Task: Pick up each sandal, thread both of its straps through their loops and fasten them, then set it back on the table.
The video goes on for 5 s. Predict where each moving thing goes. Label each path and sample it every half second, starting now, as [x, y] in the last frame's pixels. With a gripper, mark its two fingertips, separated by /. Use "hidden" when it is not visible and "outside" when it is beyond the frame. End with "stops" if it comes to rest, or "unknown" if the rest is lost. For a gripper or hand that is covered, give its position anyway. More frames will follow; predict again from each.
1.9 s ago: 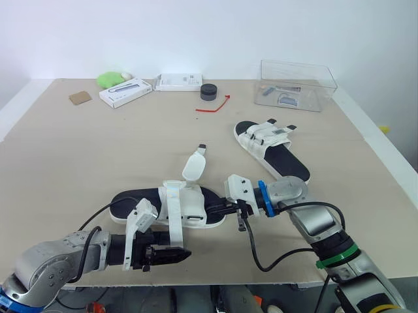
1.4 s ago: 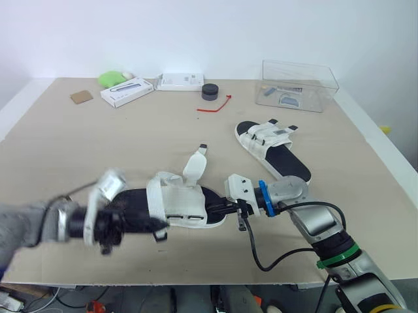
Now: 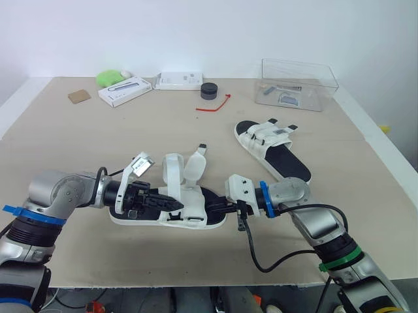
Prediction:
left gripper: [183, 205]/[184, 207] [184, 212]/[184, 214] [185, 207]/[185, 213] [187, 194]/[187, 197] [187, 207]/[188, 209] [187, 218]/[188, 220] [157, 200]/[157, 214] [168, 231]/[174, 251] [175, 240]/[178, 250] [181, 254]/[181, 256] [177, 279]/[177, 290]

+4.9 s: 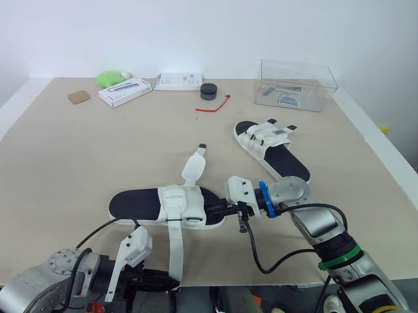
white and black strapped sandal: [169, 206] [168, 207] [168, 207] [168, 207] [168, 207] [168, 207] [168, 207] [168, 206] [168, 198] stops
left gripper: [180, 282]/[180, 284] [167, 267]/[167, 312] [176, 240]/[161, 277] [185, 242]/[168, 274] [187, 242]/[171, 273] [196, 237]/[180, 264] [203, 237]/[197, 247] [196, 215]/[194, 217] [183, 192]/[185, 194] [186, 180]/[188, 182] [193, 170]/[194, 172]

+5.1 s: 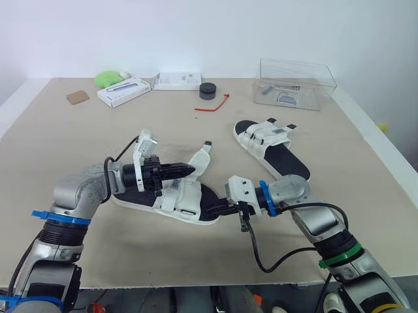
left gripper: [194, 168]/[195, 170] [185, 172]/[186, 174] [180, 176]/[181, 178] [178, 181]/[178, 183] [170, 149]/[172, 150] [190, 149]/[193, 150] [201, 138]/[203, 140] [202, 132]/[203, 134] [203, 129]/[204, 131] [201, 156]/[201, 159] [197, 178]/[196, 182]
right gripper: [206, 209]/[209, 214] [206, 209]/[209, 213] [205, 207]/[208, 212] [204, 201]/[208, 205] stops

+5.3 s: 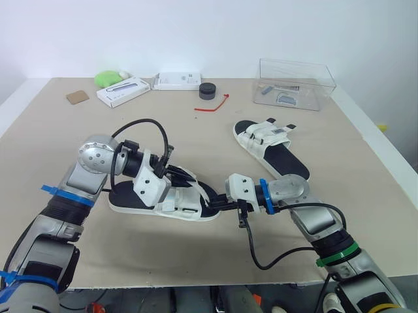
left gripper: [196, 181]/[194, 185] [194, 169]/[183, 186] [187, 178]/[177, 202] [170, 196]/[168, 219] [166, 227]/[170, 247] [171, 237]/[175, 250] [180, 242]/[181, 246] [190, 195]/[192, 197] [198, 189]/[199, 191] [200, 195]/[201, 197] [200, 196]/[201, 198]

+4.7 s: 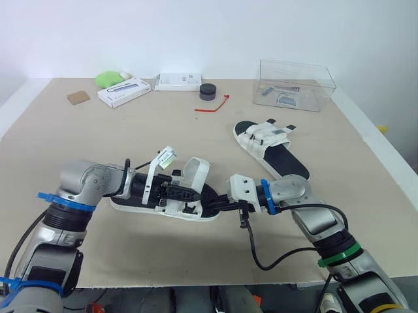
left gripper: [200, 196]/[201, 198] [200, 196]/[201, 198] [201, 196]/[202, 198] [201, 201]/[201, 203] [202, 203]/[202, 205] [204, 195]/[204, 197] [207, 187]/[207, 189] [205, 188]/[206, 190] [201, 195]/[202, 197] [199, 207]/[198, 209] [183, 189]/[176, 201]

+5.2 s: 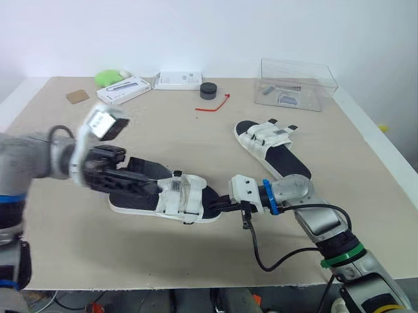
left gripper: [172, 173]/[162, 190] [174, 210]/[178, 238] [176, 220]/[188, 252] [185, 218]/[197, 251] [191, 223]/[201, 253] [195, 230]/[199, 243] [193, 234]/[193, 244] [184, 236]/[183, 261] [178, 231]/[171, 267] [192, 216]/[171, 246] [208, 224]/[184, 250]

